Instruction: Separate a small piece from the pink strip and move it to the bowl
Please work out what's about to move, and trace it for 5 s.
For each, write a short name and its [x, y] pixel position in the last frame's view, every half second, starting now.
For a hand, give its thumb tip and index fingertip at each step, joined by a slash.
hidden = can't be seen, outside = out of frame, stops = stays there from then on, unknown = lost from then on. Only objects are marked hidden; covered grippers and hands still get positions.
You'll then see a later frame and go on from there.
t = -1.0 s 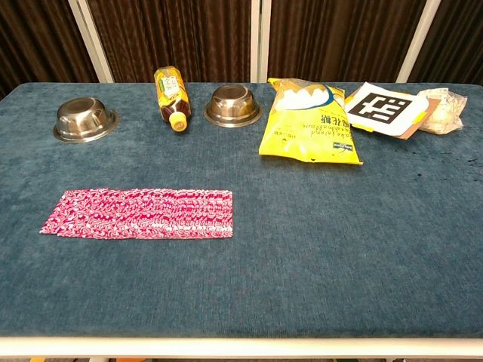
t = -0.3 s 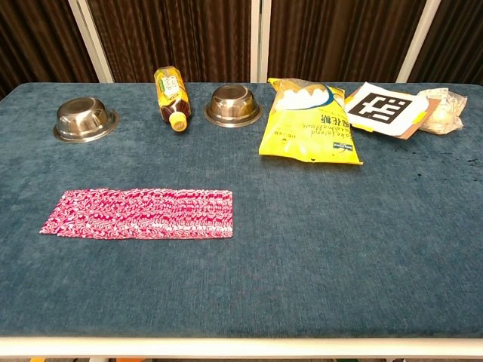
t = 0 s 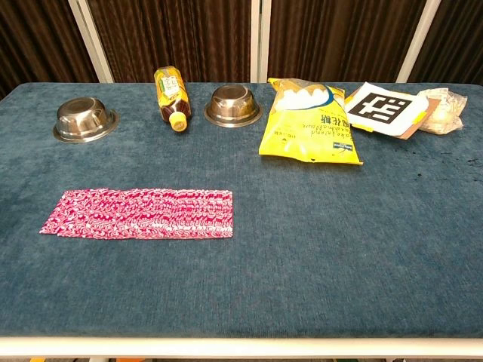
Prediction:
pink patterned card: [70, 212] [70, 212] [70, 212] [68, 209] [54, 191] [36, 172] [32, 168] stops
pink patterned card: [79, 211] [79, 211] [79, 211] [79, 211] [79, 211] [79, 211] [79, 211] [79, 211] [81, 204] [81, 183] [80, 165]
left robot hand: outside [2, 243]/[45, 205] [8, 250]/[60, 212] [9, 250]/[61, 214] [1, 230]/[47, 196] [0, 203]/[28, 172] [5, 206]/[41, 175] [25, 234]/[69, 206] [37, 236]/[80, 210] [44, 215]/[83, 192] [50, 191]/[83, 169]

